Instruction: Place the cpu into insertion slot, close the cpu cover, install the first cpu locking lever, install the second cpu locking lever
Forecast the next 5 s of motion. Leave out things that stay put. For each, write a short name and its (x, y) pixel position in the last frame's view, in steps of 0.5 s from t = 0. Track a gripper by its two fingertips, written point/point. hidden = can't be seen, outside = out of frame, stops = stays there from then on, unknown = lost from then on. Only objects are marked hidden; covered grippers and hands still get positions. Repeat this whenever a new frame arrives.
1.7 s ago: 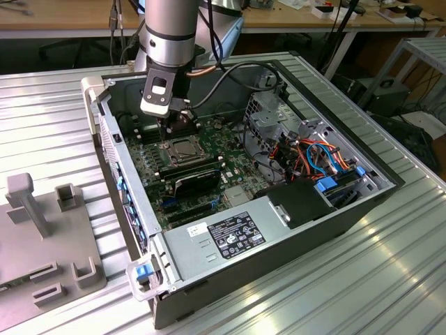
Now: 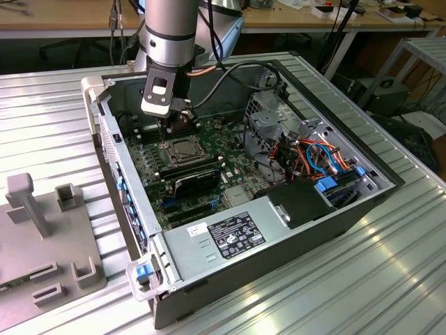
gripper: (168, 136)/(168, 136) (168, 136)/(168, 136) (168, 135)/(168, 135) (168, 132)/(168, 132) (168, 131)/(167, 131) (164, 132)/(164, 132) (161, 133)/(161, 133) (155, 134)/(155, 133) (153, 133)/(153, 133) (152, 132)/(152, 131) (152, 129)/(152, 129)

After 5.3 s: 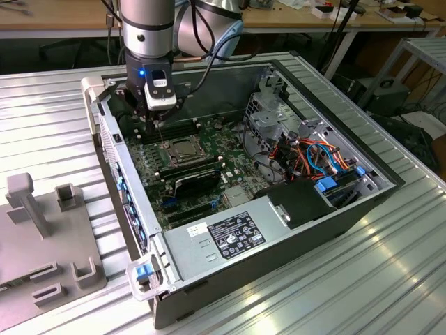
metal cpu locking lever: (161, 135) (164, 135) (167, 134) (170, 134) stops
gripper: (152, 129)/(152, 129) (154, 129)/(153, 128) (161, 127)/(161, 127) (171, 126)/(170, 126) (174, 126)/(173, 126) (174, 127)/(173, 127) (173, 128)/(173, 128) (178, 128)/(178, 128) stops

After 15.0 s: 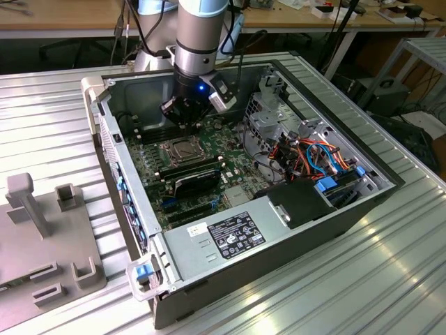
gripper: (186, 132)/(186, 132) (187, 133)/(187, 133) (187, 133)/(187, 133) (187, 132)/(187, 132) (188, 133)/(188, 133) (189, 135)/(189, 135) (190, 137)/(190, 137) (191, 138)/(191, 138) (193, 138)/(193, 138) stops

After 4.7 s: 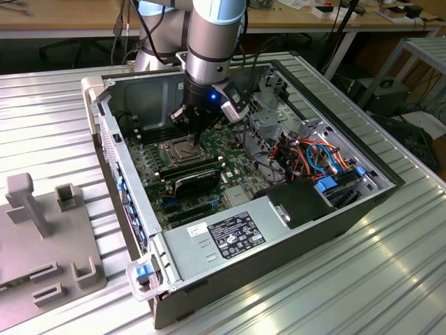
gripper: (195, 141)/(194, 141) (195, 140)/(195, 140) (196, 141)/(195, 142) (197, 144)/(197, 144) (198, 147)/(198, 147) (201, 153)/(201, 153) (202, 154)/(201, 154) (197, 155)/(196, 155) (191, 157)/(190, 157) (186, 159)/(185, 159) (182, 160)/(182, 160)

